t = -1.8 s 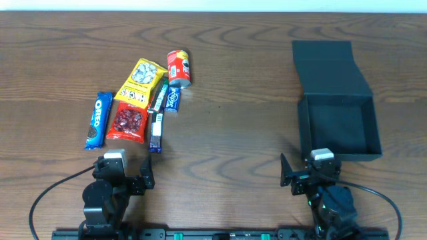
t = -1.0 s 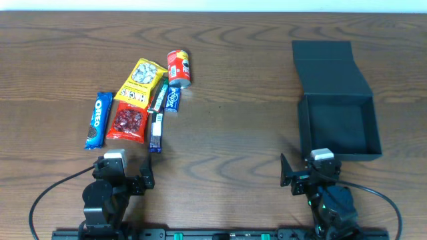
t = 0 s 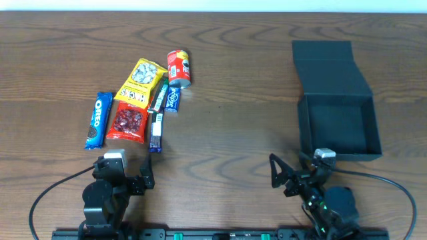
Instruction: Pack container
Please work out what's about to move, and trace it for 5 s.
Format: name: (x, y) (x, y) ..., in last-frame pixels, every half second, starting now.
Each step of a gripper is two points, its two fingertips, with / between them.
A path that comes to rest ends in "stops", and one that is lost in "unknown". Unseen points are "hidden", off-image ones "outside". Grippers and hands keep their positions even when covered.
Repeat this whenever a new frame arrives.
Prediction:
dark box with hinged lid: (336, 102) (336, 102) (336, 102) (335, 101) (321, 89) (283, 63) (240, 62) (229, 68) stops
robot's right gripper: (273, 156)/(300, 155) (280, 129)/(314, 125) (282, 113)/(316, 114) (298, 117)/(315, 117) (297, 106)/(297, 106) (255, 68)/(255, 68) (213, 72)/(213, 72) (190, 81)/(220, 79) (198, 70)/(228, 64) (263, 62)/(294, 58) (260, 80)/(269, 78)

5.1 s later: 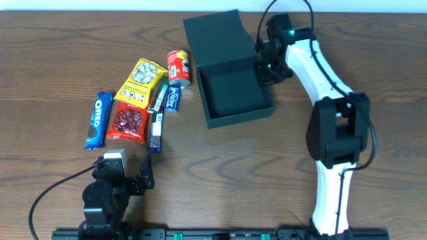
robot's left gripper: (118, 157)/(149, 157) (118, 157)/(149, 157) (118, 157)/(149, 157) (118, 157)/(149, 157) (118, 157)/(149, 156) (108, 139)/(142, 139) (116, 104)/(151, 111) (149, 25)/(179, 35) (173, 38)/(198, 41) (161, 51)/(186, 49) (163, 60)/(190, 62)
robot's right gripper: (263, 84)/(264, 84) (262, 88)/(262, 88) (256, 92)/(270, 92) (247, 45)/(278, 45) (269, 10)/(304, 11) (268, 10)/(303, 10) (268, 8)/(303, 9) (270, 7)/(305, 8) (268, 15)/(303, 15) stops

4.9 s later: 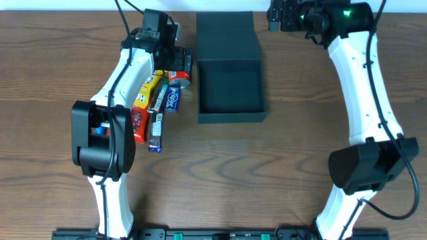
red Pringles can: (179, 69) (179, 69) (179, 69) (179, 69) (178, 69) (188, 65) (206, 58) (223, 51) (242, 73) (248, 88) (242, 93)
robot's left gripper: (165, 60)/(191, 62) (163, 64)/(190, 65) (166, 66)/(191, 67) (169, 65)/(191, 66) (170, 72)/(191, 72) (172, 71)/(189, 72) (169, 39)/(188, 40) (215, 53)/(234, 54) (240, 75)/(261, 75) (241, 86)/(262, 84) (239, 87)/(265, 84)
robot's right gripper: (268, 14)/(303, 14) (268, 17)/(303, 17) (268, 17)/(303, 17) (268, 17)/(303, 17) (268, 17)/(303, 17) (268, 17)/(303, 17) (271, 16)/(306, 17) (308, 12)/(342, 20) (347, 2)/(381, 16) (360, 3)/(394, 19) (358, 4)/(391, 19)

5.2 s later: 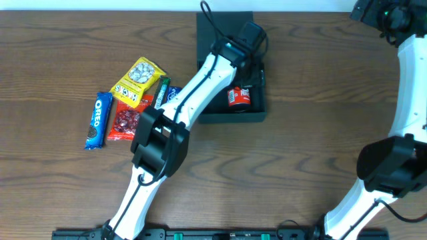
yellow Hacks candy bag: (137, 82) (137, 82) (137, 82) (137, 82) (137, 82) (138, 82) (138, 79) (137, 74) (136, 72) (137, 71) (135, 66)
robot's left gripper: (237, 84)/(261, 82) (187, 48)/(215, 48) (128, 51)/(156, 51) (125, 67)/(153, 74) (124, 72)/(150, 80) (127, 74)/(153, 83) (133, 79)/(147, 83) (132, 58)/(141, 59) (136, 51)/(153, 54) (127, 76)/(148, 77) (131, 74)/(140, 74)
robot's right gripper: (357, 4)/(390, 19) (357, 5)/(390, 20) (354, 6)/(387, 21) (347, 6)/(380, 20) (345, 8)/(378, 22) (337, 8)/(370, 20) stops

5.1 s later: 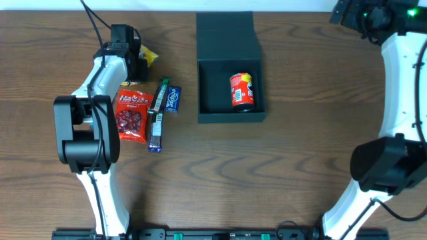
yellow Hacks candy bag: (134, 65) (146, 57) (177, 40) (219, 65) (226, 79) (222, 86) (219, 92) stops
robot's left gripper: (133, 73)/(138, 73) (134, 73)/(137, 73) (168, 37)/(171, 37) (219, 74)/(223, 73) (219, 82)/(223, 81) (216, 87)/(219, 86) (216, 85)/(229, 79) (222, 93)/(222, 93) (225, 93)/(226, 93) (226, 77)/(227, 77) (227, 94)/(227, 94)
robot's right gripper: (335, 9)/(368, 22) (334, 9)/(368, 21) (338, 9)/(371, 22) (355, 5)/(388, 20) (353, 13)/(385, 29) stops

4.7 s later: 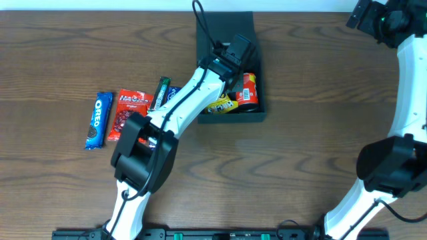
red Hacks candy bag: (129, 117) (129, 117) (129, 117) (129, 117) (129, 117) (129, 117) (129, 117) (130, 115) (130, 113) (125, 72) (207, 60)
robot's left gripper: (225, 81)/(226, 81) (228, 94)/(229, 94) (221, 60)/(222, 60) (155, 70)/(159, 70) (143, 101)/(143, 101) (125, 116)/(131, 116) (115, 119)/(144, 118) (118, 123)/(142, 123) (124, 122)/(134, 122) (123, 80)/(132, 79) (202, 69)/(212, 69)
robot's right gripper: (352, 15)/(385, 31) (352, 15)/(385, 30) (353, 13)/(385, 29) (355, 7)/(388, 23) (354, 8)/(387, 23) (353, 11)/(385, 27) stops

